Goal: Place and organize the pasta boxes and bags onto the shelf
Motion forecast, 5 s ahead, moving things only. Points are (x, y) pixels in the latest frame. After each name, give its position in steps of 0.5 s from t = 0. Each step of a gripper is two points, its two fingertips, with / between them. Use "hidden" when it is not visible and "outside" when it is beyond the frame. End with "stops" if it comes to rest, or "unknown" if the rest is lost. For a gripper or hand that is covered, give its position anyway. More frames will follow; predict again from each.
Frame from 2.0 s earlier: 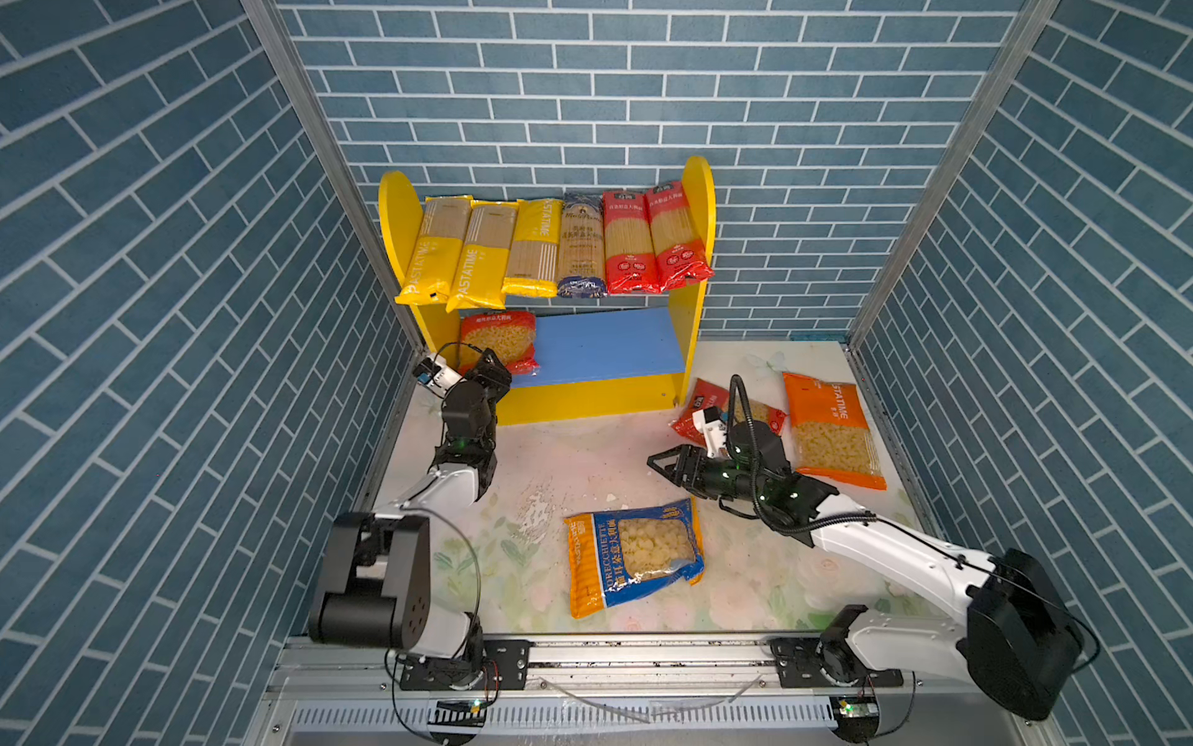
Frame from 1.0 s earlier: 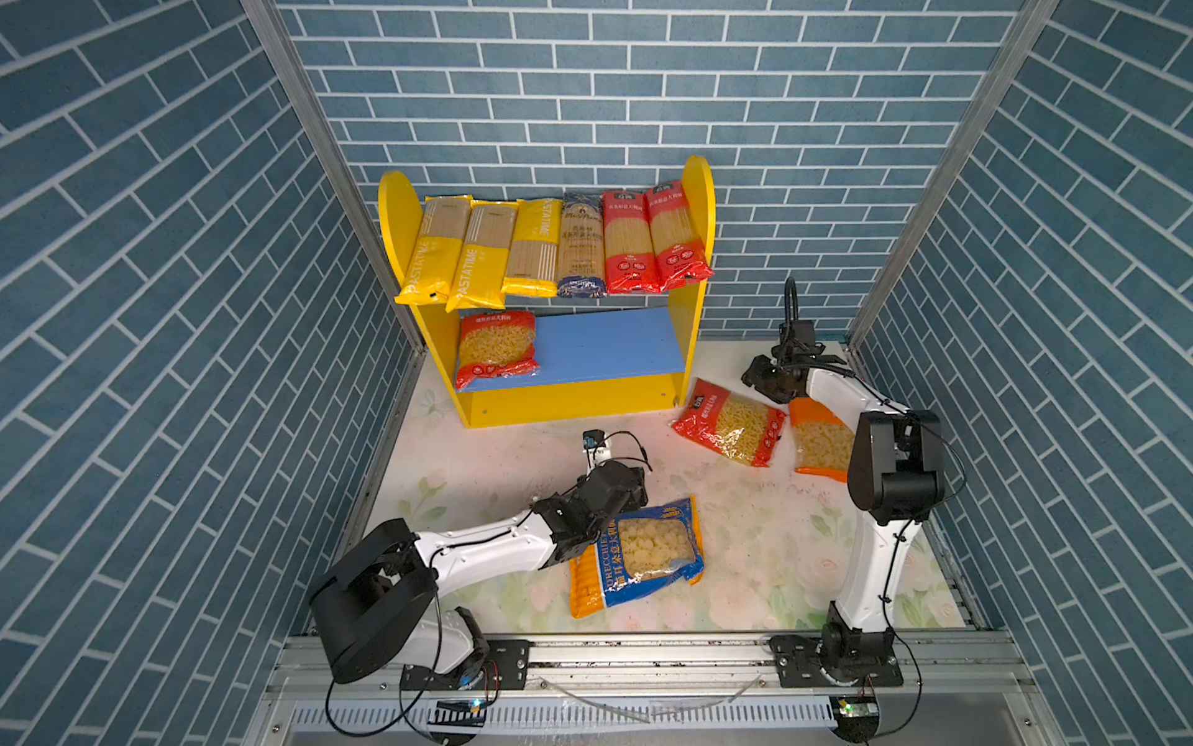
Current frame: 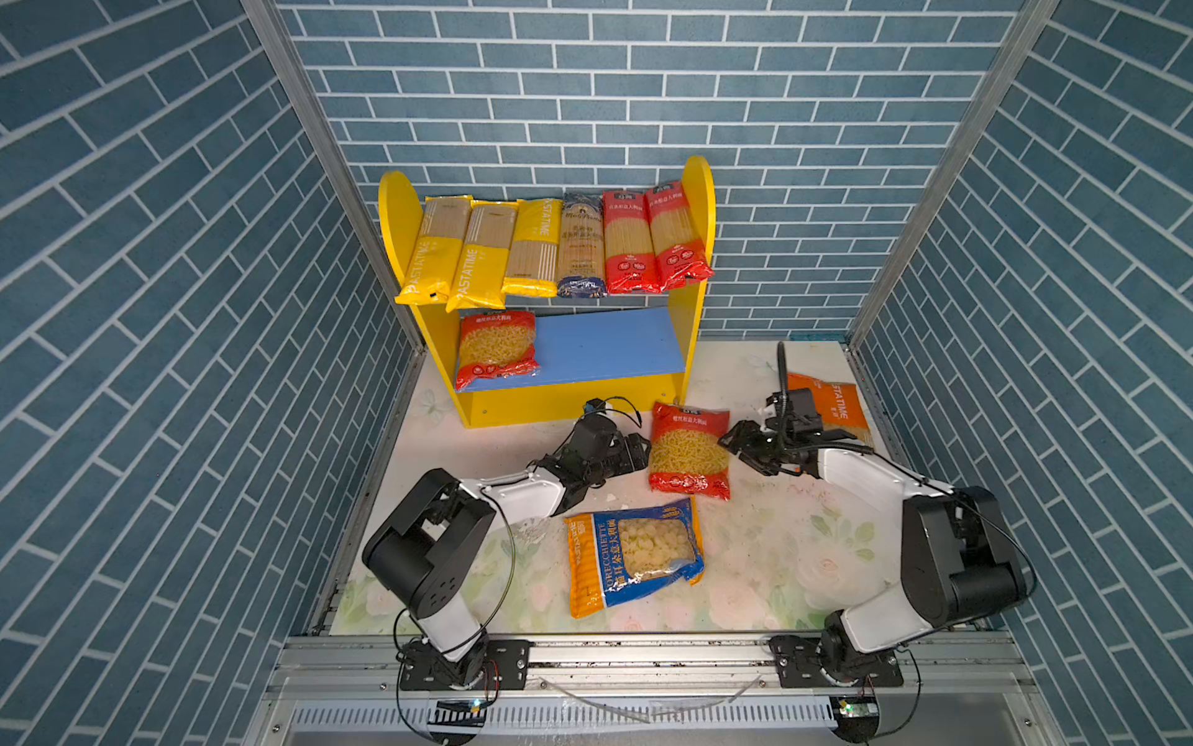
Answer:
red pasta bag: (690, 449) (690, 449) (682, 453) (675, 457) (644, 445) (598, 407) (574, 377) (574, 367) (573, 365) (569, 364) (569, 356)
robot's left gripper: (620, 452)/(649, 444) (641, 462)/(667, 455) (659, 459)/(668, 455) (651, 463)/(654, 461) (620, 452)/(623, 452) (567, 417)/(569, 416) (548, 384)/(550, 383) (546, 371)/(548, 370) (545, 370)/(547, 369) (542, 367)/(545, 366) (524, 363)/(540, 352)
robot's right gripper: (720, 443)/(739, 456) (718, 463)/(735, 477) (707, 460)/(713, 466) (693, 461)/(696, 463) (669, 455)/(672, 456) (621, 405)/(624, 407) (598, 371)/(601, 372) (614, 359)/(625, 367) (599, 411)/(617, 425) (577, 383)/(587, 394) (580, 374)/(583, 378)

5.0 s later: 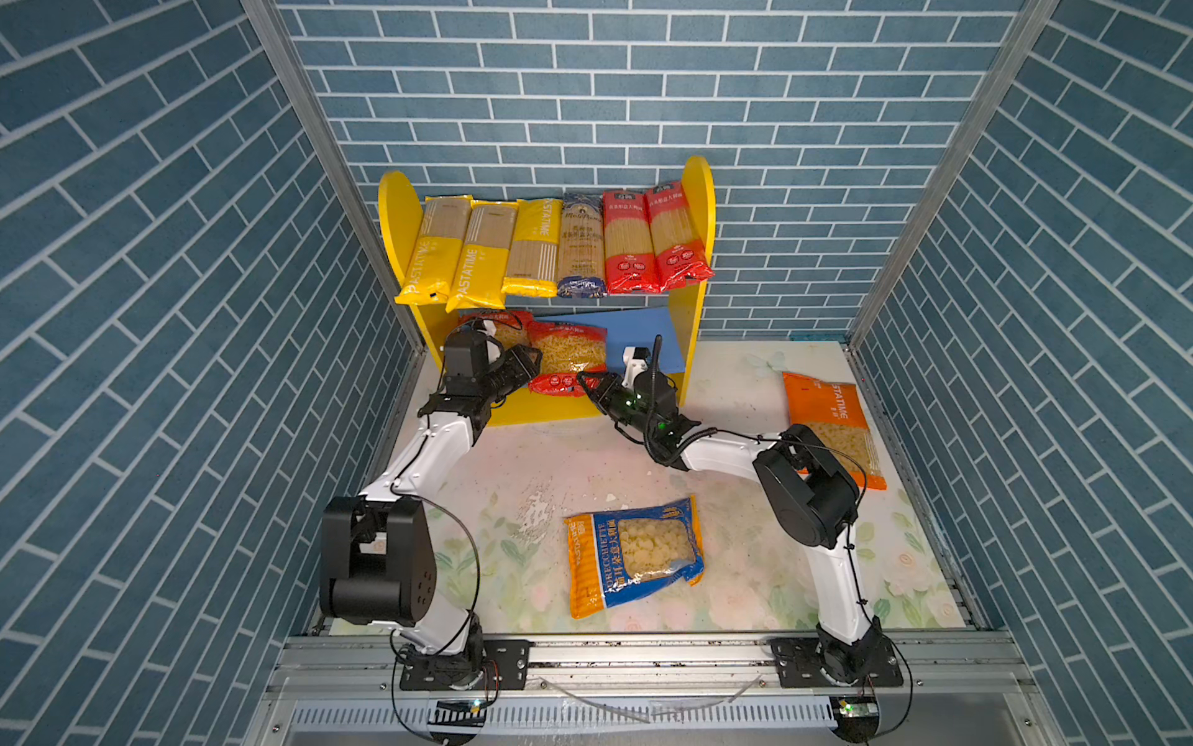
orange pasta bag: (831, 429) (831, 429) (831, 429) (831, 429) (831, 429) (831, 429) (831, 429) (831, 429) (831, 429) (826, 430) (786, 443)
robot's left gripper: (524, 363)/(540, 352) (518, 374)/(537, 361) (516, 392)/(535, 378) (516, 409)/(535, 395) (531, 423)/(550, 411) (570, 451)/(596, 446) (639, 482)/(668, 488) (665, 495)/(694, 503) (667, 495)/(696, 503) (663, 495)/(693, 502) (633, 476)/(662, 478)
robot's right gripper: (580, 374)/(583, 378) (583, 357)/(586, 360) (581, 358)/(592, 369) (591, 359)/(594, 362) (594, 359)/(604, 369) (642, 428)/(654, 436) (740, 465)/(764, 473) (800, 472)/(831, 477) (784, 465)/(811, 463) (805, 463)/(806, 463) (741, 467)/(742, 466)

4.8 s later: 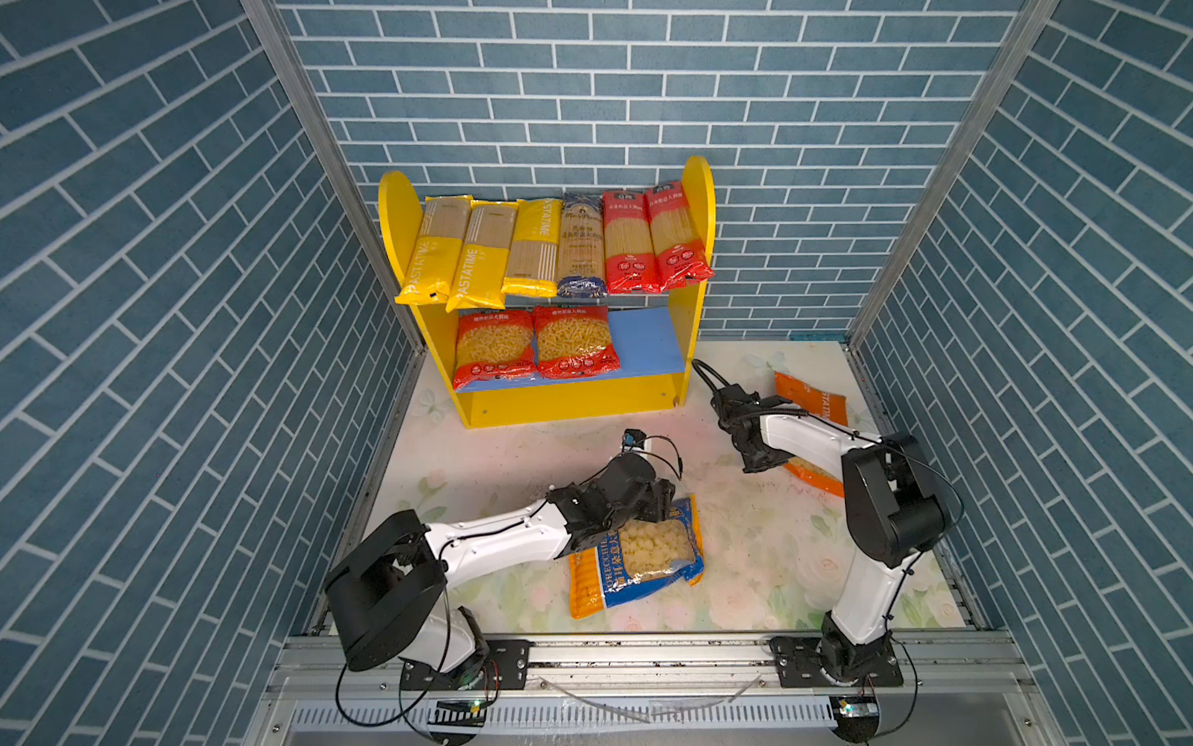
orange pasta bag: (813, 435) (745, 455) (692, 472) (692, 472) (691, 472) (684, 467) (672, 454) (666, 421) (659, 386) (648, 358) (643, 349)
robot's left gripper: (644, 485)/(674, 489) (617, 479)/(646, 477) (615, 483)/(642, 472) (650, 493)/(672, 480) (664, 486)/(670, 483) (661, 472)/(663, 471) (640, 452)/(643, 452) (639, 409)/(642, 409) (633, 382)/(637, 384) (633, 357)/(636, 359) (628, 350)/(631, 352)
robot's right gripper: (781, 456)/(781, 456) (677, 492)/(677, 492) (715, 452)/(734, 460) (719, 476)/(733, 492) (713, 477)/(715, 479) (707, 468)/(709, 470) (690, 439)/(692, 441) (688, 392)/(691, 392) (676, 361)/(678, 362) (670, 335)/(672, 334) (666, 334)/(669, 333)

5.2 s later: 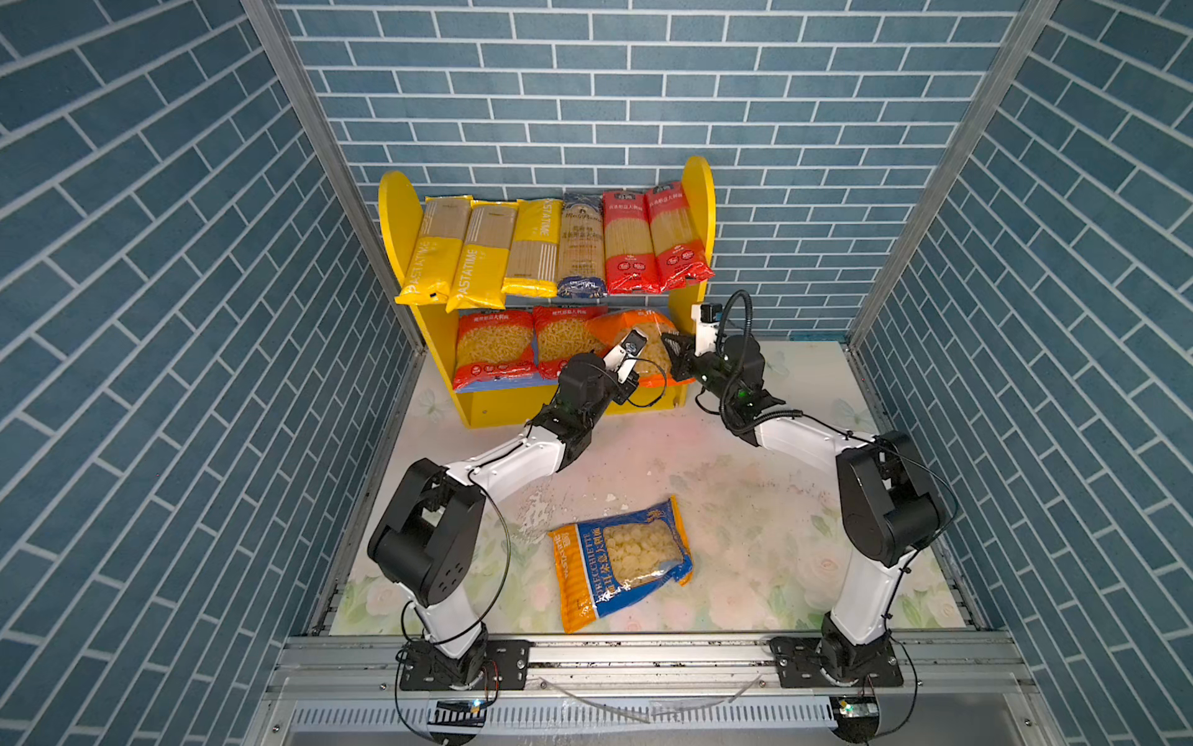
blue and orange pasta bag: (621, 561) (621, 561) (621, 561) (621, 561) (621, 561) (621, 561) (621, 561) (621, 561) (622, 563) (665, 504) (664, 493)
robot's left gripper: (628, 347)/(630, 349) (628, 341)/(630, 342) (619, 344)/(622, 346) (620, 340)/(623, 340) (605, 348)/(621, 350) (584, 357)/(610, 360) (579, 422)/(608, 427) (594, 529)/(623, 538) (609, 537)/(637, 547) (644, 535)/(672, 551) (649, 539)/(675, 551)
robot's right gripper: (665, 334)/(668, 333) (661, 328)/(673, 325) (688, 331)/(709, 327) (695, 379)/(709, 383) (673, 390)/(681, 395) (671, 359)/(677, 364) (681, 411)/(689, 417) (657, 515)/(676, 520) (657, 526)/(661, 527) (705, 469)/(708, 471) (707, 517)/(711, 519)

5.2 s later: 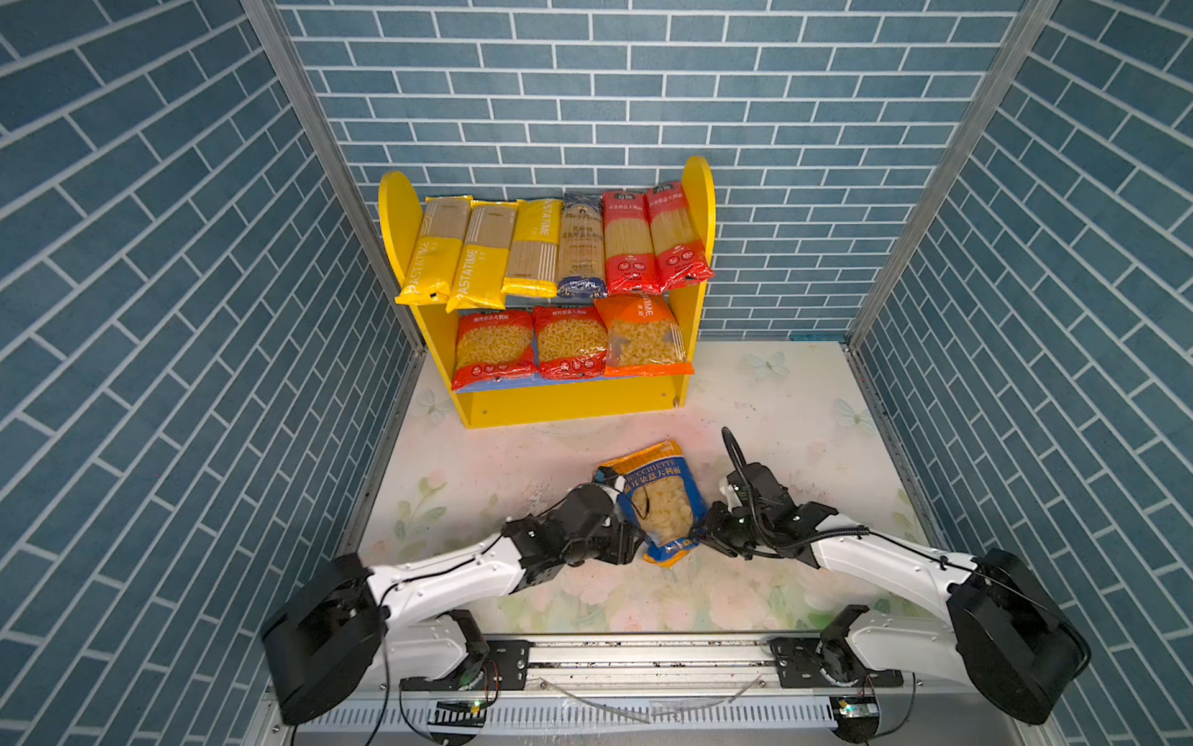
blue and orange pasta bag: (654, 500) (655, 504) (650, 503) (642, 502) (639, 503) (638, 504) (635, 502) (623, 492) (603, 476) (585, 460) (578, 438)
robot's left gripper: (619, 530)/(645, 537) (614, 558)/(637, 559) (638, 567)/(640, 567) (593, 547)/(603, 546) (566, 526)/(598, 520) (584, 531)/(612, 525) (605, 523)/(618, 520) (602, 510)/(602, 510) (577, 499)/(577, 499) (567, 476)/(567, 476) (560, 449)/(560, 449)
robot's right gripper: (691, 533)/(699, 538) (703, 530)/(720, 539) (681, 539)/(689, 544) (670, 526)/(683, 534) (679, 511)/(701, 524) (664, 519)/(684, 529) (659, 518)/(666, 521) (652, 506)/(653, 507) (628, 481)/(628, 482) (611, 455)/(611, 455) (604, 436)/(604, 436)

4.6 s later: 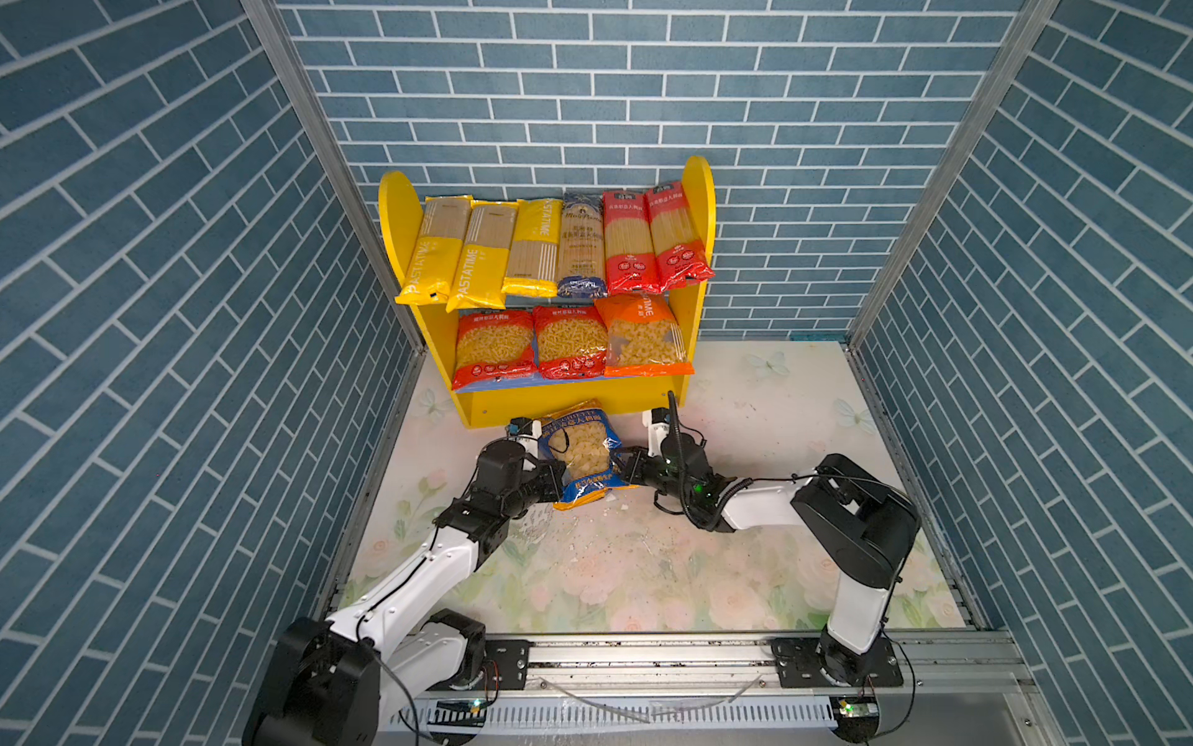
blue and orange pasta bag: (583, 453) (576, 433) (582, 410) (583, 403) (583, 401) (583, 401) (582, 398) (579, 391) stops
robot's left gripper: (565, 465)/(566, 465) (559, 446)/(559, 446) (554, 425)/(561, 424) (545, 426)/(559, 425) (552, 454)/(565, 452) (565, 460)/(578, 458) (566, 452)/(578, 450) (556, 426)/(567, 423) (547, 439)/(559, 435) (525, 440)/(540, 436) (495, 461)/(524, 456)
robot's right gripper: (611, 452)/(611, 452) (603, 430)/(603, 431) (607, 404)/(607, 404) (610, 393)/(611, 393) (615, 405)/(627, 411) (628, 431)/(636, 436) (604, 429)/(610, 432) (599, 409)/(605, 412) (583, 418)/(589, 422) (588, 433)/(595, 436) (630, 447)/(639, 447)

